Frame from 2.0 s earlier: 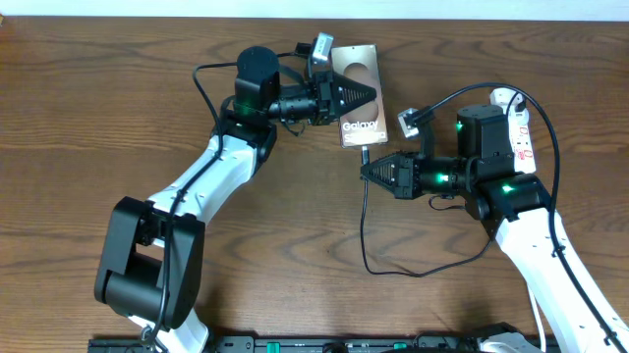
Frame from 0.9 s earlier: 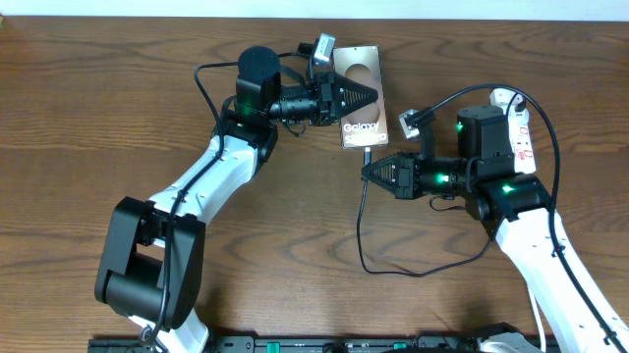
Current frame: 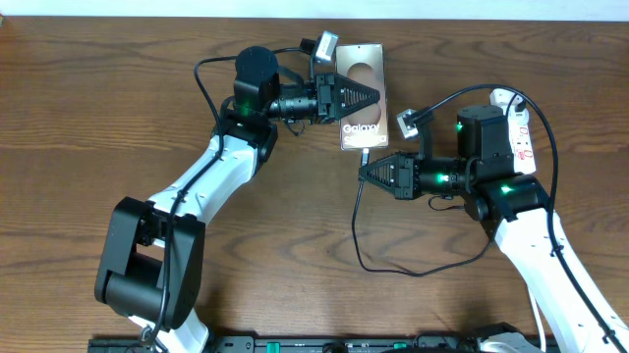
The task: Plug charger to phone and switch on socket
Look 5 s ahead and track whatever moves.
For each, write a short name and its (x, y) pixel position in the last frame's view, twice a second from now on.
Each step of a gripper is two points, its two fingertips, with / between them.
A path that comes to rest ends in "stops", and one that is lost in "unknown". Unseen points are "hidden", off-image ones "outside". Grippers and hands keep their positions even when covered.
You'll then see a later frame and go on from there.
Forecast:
Galaxy smartphone: (362, 96) (363, 98) (356, 97) (350, 97) (333, 102) (311, 108) (304, 115) (302, 119) stops
black charger cable: (439, 268) (438, 269) (433, 269) (430, 269) (436, 272) (441, 276) (440, 276) (444, 278) (451, 282) (457, 287) (461, 289)
robot's left gripper: (380, 99)/(380, 98) (380, 101)/(381, 101) (381, 108)/(381, 108) (363, 94)/(364, 94) (349, 105)/(349, 104) (320, 104)/(321, 104) (313, 109)/(314, 109) (310, 116)/(311, 116) stops
robot's right gripper: (362, 170)/(362, 170) (361, 172)/(361, 172) (360, 172)/(360, 172) (364, 178)/(364, 178) (375, 174)/(375, 174) (439, 215)/(439, 215) (395, 175)/(417, 179) (374, 184)/(400, 188) (399, 186)/(419, 194) (404, 184)/(413, 189) (406, 183)/(408, 183)

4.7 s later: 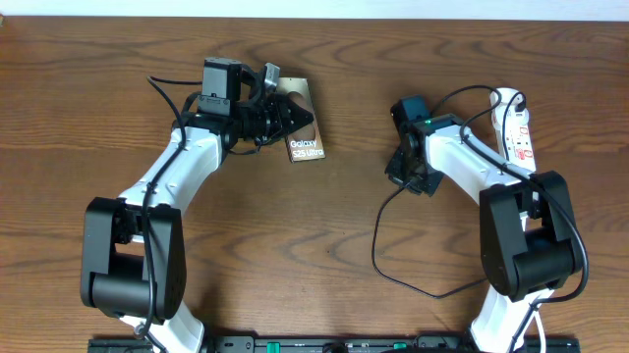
Galaxy smartphone: (301, 120) (301, 120) (297, 110) (295, 90) (327, 85) (352, 84) (363, 88) stops
black charger cable: (460, 288) (462, 290) (465, 290) (463, 285) (451, 275) (444, 269) stops
robot's left gripper: (310, 116)/(311, 116) (310, 116)/(311, 116) (303, 109)/(304, 108) (307, 77)/(308, 76) (353, 81)/(353, 81) (367, 84)/(368, 83) (380, 88)/(380, 88) stops
robot's right gripper: (405, 184)/(410, 187) (407, 183)/(407, 183) (407, 183)/(407, 183) (380, 171)/(380, 171) (367, 171)/(367, 171) stops

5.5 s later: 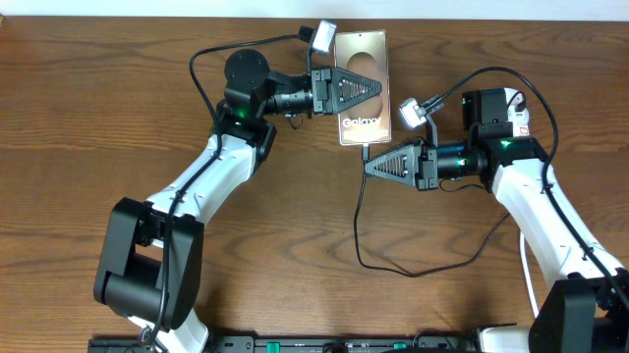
Galaxy smartphone: (363, 88) (360, 89) (360, 90) (361, 92) (360, 92) (359, 91) (358, 87) (356, 85) (355, 83) (356, 85) (364, 107)
robot's left gripper: (380, 89)/(380, 89) (378, 91)/(378, 91) (378, 92)/(378, 92) (378, 94)/(379, 94) (378, 94)/(379, 94) (378, 93)/(378, 93) (377, 88)/(377, 88) (375, 90)/(375, 91) (374, 86)/(374, 86) (377, 102)/(377, 102) (380, 114)/(380, 114)
robot's right gripper: (367, 166)/(367, 166) (367, 161)/(367, 161) (367, 161)/(367, 160) (368, 163)/(366, 158) (357, 172)/(356, 165) (355, 165)/(355, 165) (354, 158)/(354, 158) (354, 159)/(354, 159) (353, 154)/(353, 154) (354, 150)/(353, 143) (361, 149)/(359, 133)

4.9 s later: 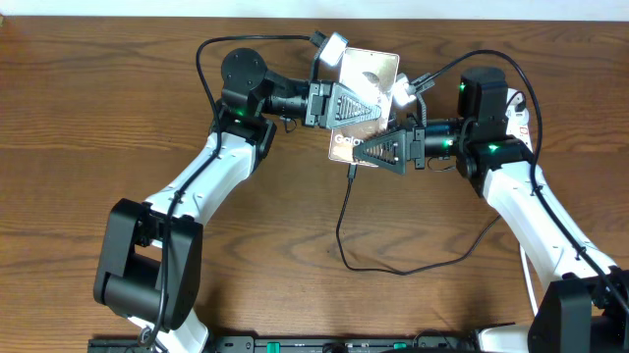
Galaxy smartphone: (364, 108) (366, 103) (363, 96) (362, 95) (364, 87) (368, 75) (370, 83) (369, 83) (368, 84) (372, 94) (380, 109)
robot's left gripper: (380, 114)/(380, 114) (381, 108)/(381, 108) (382, 100)/(382, 100) (380, 98)/(380, 98) (380, 83)/(381, 83) (389, 76)/(389, 76) (389, 83)/(389, 83) (389, 82)/(389, 82) (387, 85)/(387, 85) (387, 88)/(387, 88) (396, 110)/(396, 110)
robot's right gripper: (356, 151)/(355, 136) (388, 153)/(383, 145) (359, 188)/(354, 171) (355, 168)/(352, 155) (361, 166)/(361, 160) (379, 165)/(380, 155) (374, 160)/(374, 153) (373, 152)/(373, 151) (372, 151)/(372, 151) (371, 150)/(371, 150) (374, 135)/(375, 128)

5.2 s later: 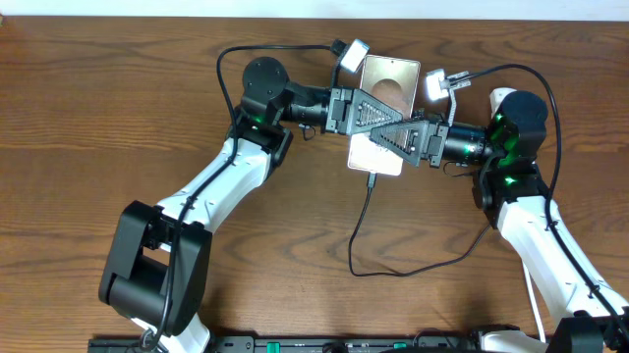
Galaxy smartphone: (383, 116) (382, 117) (381, 117) (381, 117) (380, 120) (376, 134) (364, 148) (348, 160) (340, 164) stops
black charger cable: (442, 264) (441, 265) (441, 265) (440, 265) (440, 268) (446, 285) (449, 296) stops
robot's left gripper: (400, 122)/(400, 122) (398, 122)/(398, 122) (398, 123)/(398, 123) (398, 122)/(398, 124) (344, 73)/(347, 73) (319, 60)/(322, 58) stops
robot's right gripper: (374, 133)/(376, 124) (375, 134)/(375, 131) (374, 140)/(374, 136) (374, 143)/(374, 143) (373, 145)/(373, 145) (371, 156)/(371, 156) (363, 163)/(363, 163) (343, 179)/(343, 179) (334, 181)/(338, 181) (330, 175)/(343, 178) (321, 168)/(348, 175)

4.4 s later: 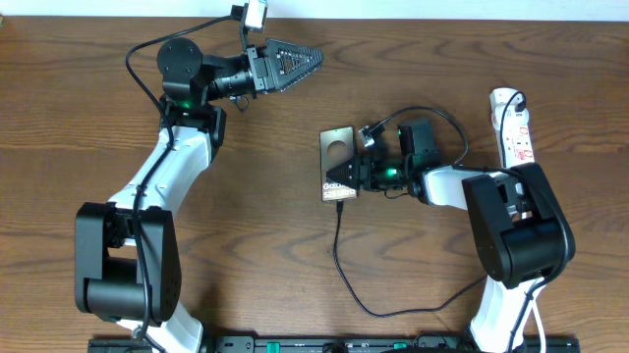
robot's right gripper: (330, 176)/(342, 178) (322, 168)/(347, 176) (336, 173)/(374, 175) (347, 133)/(392, 123) (442, 66)/(493, 65) (543, 78)/(596, 92) (549, 126)/(593, 148) (531, 133)/(571, 155) (529, 128)/(568, 150) (531, 127)/(570, 149) (539, 123)/(580, 144)

